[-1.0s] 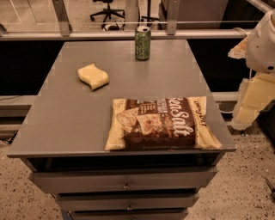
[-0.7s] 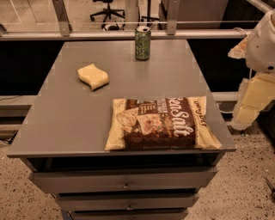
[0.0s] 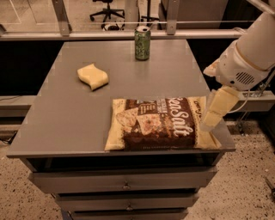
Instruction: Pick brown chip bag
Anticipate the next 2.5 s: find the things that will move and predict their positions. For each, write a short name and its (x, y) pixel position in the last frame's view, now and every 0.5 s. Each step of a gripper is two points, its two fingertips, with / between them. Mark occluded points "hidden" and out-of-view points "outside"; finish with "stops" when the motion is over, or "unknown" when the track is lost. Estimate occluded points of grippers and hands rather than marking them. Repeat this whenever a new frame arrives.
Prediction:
brown chip bag: (161, 124) (160, 124) (159, 123) (159, 119) (160, 108) (160, 101)
robot gripper: (205, 128)/(205, 72) (193, 128)/(194, 84) (182, 128)/(184, 96) (175, 124)/(177, 102) (175, 110)/(178, 94) (175, 101)/(179, 88)

